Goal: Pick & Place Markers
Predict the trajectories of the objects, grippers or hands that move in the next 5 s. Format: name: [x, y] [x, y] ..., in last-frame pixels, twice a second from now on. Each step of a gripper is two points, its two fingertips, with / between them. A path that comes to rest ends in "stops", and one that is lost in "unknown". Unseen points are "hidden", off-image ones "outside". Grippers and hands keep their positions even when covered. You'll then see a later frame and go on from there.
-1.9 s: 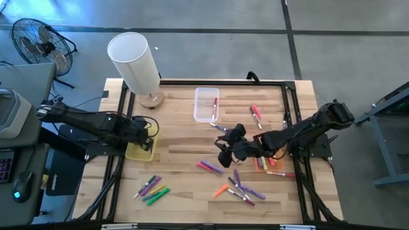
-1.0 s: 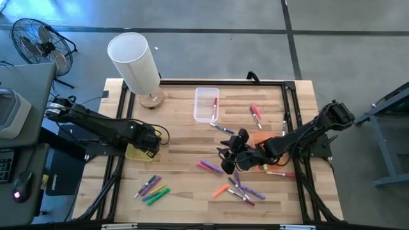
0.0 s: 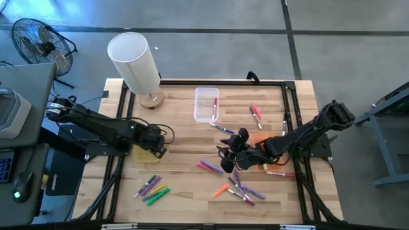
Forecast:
yellow plastic bin: [147, 144] [158, 146] stops
white marker with blue cap: [222, 128] [222, 128] [222, 128] [222, 128] [222, 128] [222, 128] [222, 128] [222, 128] [222, 128] [217, 132] [207, 125]
robot's left gripper: [155, 145]/[159, 148] [179, 148]/[182, 150] [186, 148]/[189, 149] [187, 137]/[189, 140] [187, 139]/[188, 145] [175, 140]/[176, 146] [168, 135]/[168, 140] stops
robot's right gripper: [217, 147]/[220, 142] [217, 146]/[220, 141] [217, 146]/[220, 141] [217, 146]/[220, 141] [215, 143]/[218, 138] [212, 142]/[215, 137] [225, 128]/[228, 123] [228, 130]/[230, 125] [226, 133]/[228, 130] [226, 139]/[227, 138] [203, 132]/[204, 132]

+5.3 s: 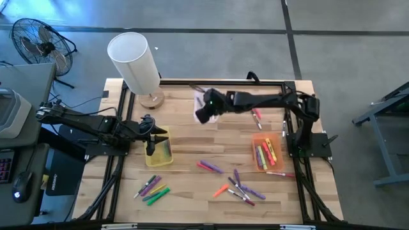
robot's left gripper: [167, 132]/[168, 138] [167, 132]/[169, 138] [167, 132]/[168, 138] [167, 133]/[168, 138] [170, 139]/[170, 144] [162, 154]/[165, 160] [143, 176]/[146, 182] [138, 189]/[141, 195] [134, 191]/[137, 196] [134, 191]/[137, 197] [132, 193]/[132, 193]
robot's right gripper: [203, 110]/[204, 110] [207, 107]/[209, 106] [207, 110]/[210, 108] [220, 116]/[221, 115] [218, 153]/[218, 153] [221, 160]/[221, 160] [221, 159]/[221, 159] [220, 155]/[220, 155] stops

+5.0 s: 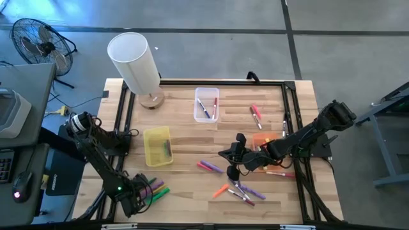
yellow plastic bin: [158, 146] [158, 146] [158, 146] [158, 146] [158, 146] [158, 146] [158, 146] [152, 147] [144, 149] stops
white marker with green cap: [144, 187] [138, 185] [156, 167] [189, 127] [208, 100] [210, 106] [203, 105] stops
robot's left gripper: [132, 193]/[132, 193] [125, 193]/[125, 194] [143, 175]/[143, 176] [182, 133]/[182, 133] [206, 106]/[206, 106] [205, 106]/[205, 106] [192, 128]/[192, 128] [171, 148]/[171, 148] [166, 151]/[166, 152] [162, 164]/[162, 164] [170, 166]/[170, 166]

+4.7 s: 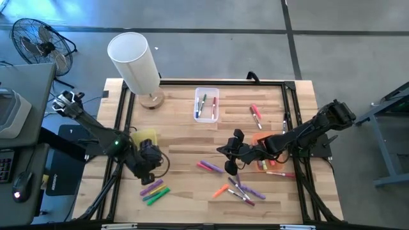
white marker with maroon cap: [242, 197] [242, 197] [242, 197] hidden hidden hidden hidden hidden hidden hidden [210, 105]
white marker with dark purple cap: [239, 188] [239, 188] [239, 188] hidden hidden hidden hidden hidden hidden [239, 168] [239, 168]
short purple highlighter: [237, 178] [237, 178] hidden [237, 178] [237, 178] [237, 178] [237, 177] [236, 175] hidden [240, 164] [240, 164]
long purple highlighter: [253, 192] [253, 192] [253, 192] [253, 192] [253, 192] [253, 192] [253, 192] hidden hidden [261, 179] [261, 179]
robot's left gripper: [161, 165]/[161, 165] [175, 163]/[175, 163] [181, 153]/[181, 153] stops
robot's right gripper: [217, 150]/[217, 150] [223, 154]/[223, 154] [236, 179]/[236, 179] [237, 193]/[239, 191] [236, 197]/[237, 193] [237, 195]/[238, 192] [235, 192]/[235, 191] [232, 189]/[232, 188] [225, 177]/[225, 176] [206, 139]/[206, 138] [202, 95]/[203, 95]

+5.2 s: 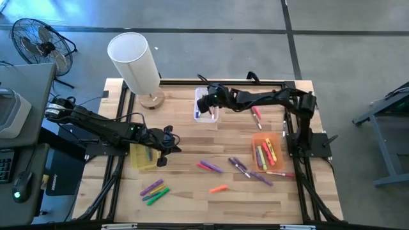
robot's left gripper: [181, 151]/[181, 151] [181, 151]/[181, 151] [181, 151]/[181, 151] [183, 151]/[183, 151] [187, 147]/[186, 152] [189, 145]/[189, 150] [195, 157]/[194, 162] [200, 164]/[198, 169] stops
robot's right gripper: [202, 98]/[203, 98] [202, 99]/[205, 98] [209, 110]/[210, 109] [212, 146]/[212, 146] [216, 162]/[216, 162] stops

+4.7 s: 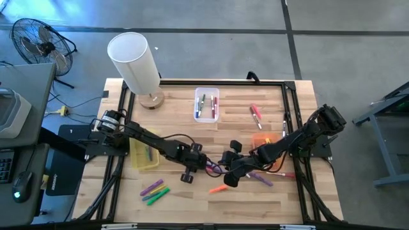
pink highlighter: [205, 168] [202, 167] [178, 149] [161, 148] [146, 148] [144, 150] hidden hidden [141, 150] stops
robot's left gripper: [200, 165]/[200, 166] [195, 166]/[194, 168] [172, 150]/[172, 151] [144, 148]/[145, 149] [141, 152]/[142, 153] [140, 153]/[142, 154] [141, 149]/[146, 154] [165, 150]/[166, 154] [185, 149]/[185, 149] [187, 140]/[187, 140] [188, 134]/[188, 134]
robot's right gripper: [218, 164]/[218, 163] [218, 164]/[218, 164] [219, 165]/[219, 165] [218, 166]/[218, 166] [217, 166]/[218, 166] [218, 166]/[218, 166] [218, 166]/[218, 166] [217, 166]/[217, 166] [216, 163]/[216, 163] [217, 123]/[217, 123] [245, 103]/[249, 101]

